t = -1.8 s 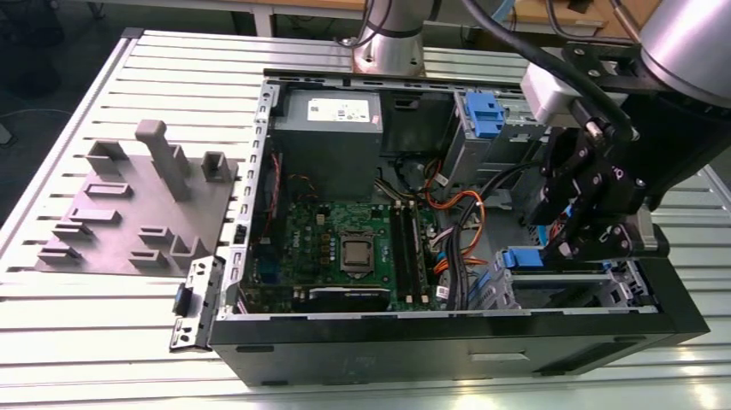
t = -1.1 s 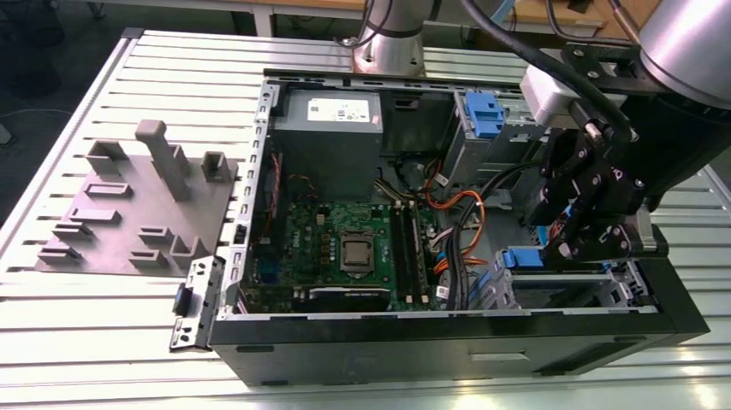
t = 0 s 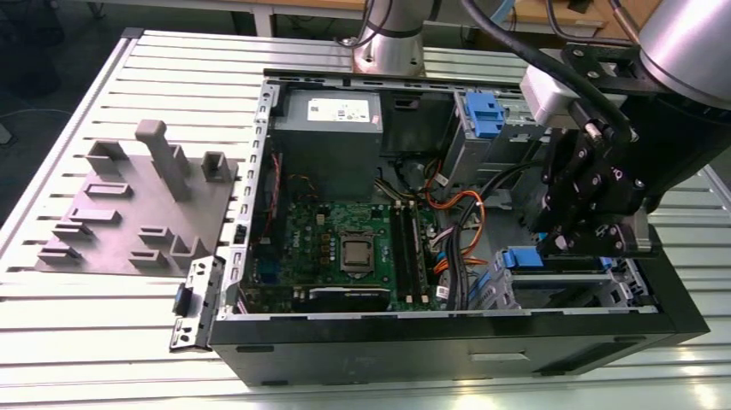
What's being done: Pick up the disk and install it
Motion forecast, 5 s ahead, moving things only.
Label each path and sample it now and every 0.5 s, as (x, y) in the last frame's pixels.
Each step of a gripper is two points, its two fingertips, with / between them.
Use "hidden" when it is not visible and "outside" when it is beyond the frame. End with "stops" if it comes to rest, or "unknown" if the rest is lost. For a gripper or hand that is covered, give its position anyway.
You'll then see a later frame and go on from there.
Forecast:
gripper: (543, 230)/(550, 249) (545, 236)/(548, 243) (546, 240)/(546, 241) (544, 244)/(544, 245) (541, 249)/(542, 250) (539, 252)/(539, 252) (538, 253)/(538, 254) (538, 253)/(538, 254) (542, 254)/(542, 254) (551, 253)/(551, 254) (553, 251)/(554, 252)

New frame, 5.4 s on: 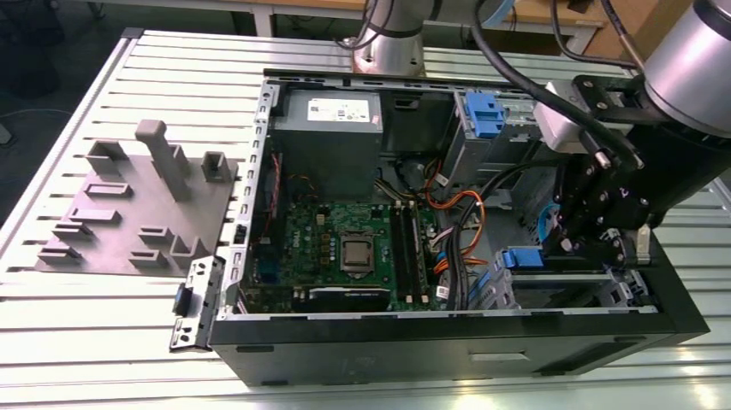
gripper: (555, 249)/(556, 249) (569, 248)/(570, 248) (582, 247)/(583, 247) (585, 246)/(585, 246) (585, 245)/(585, 246) (586, 245)/(587, 246) (591, 245)/(591, 246) (594, 245)/(595, 246) (596, 244)/(596, 244) (600, 243)/(600, 244) (605, 242)/(605, 242)

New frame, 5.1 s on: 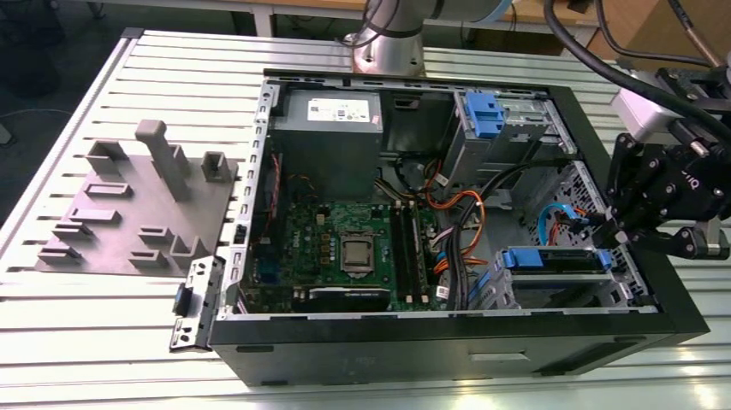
gripper: (605, 241)/(605, 242) (603, 237)/(604, 237) (601, 231)/(601, 232) (600, 229)/(600, 229) (602, 226)/(602, 227) (603, 223)/(603, 224) (601, 220)/(602, 220) stops

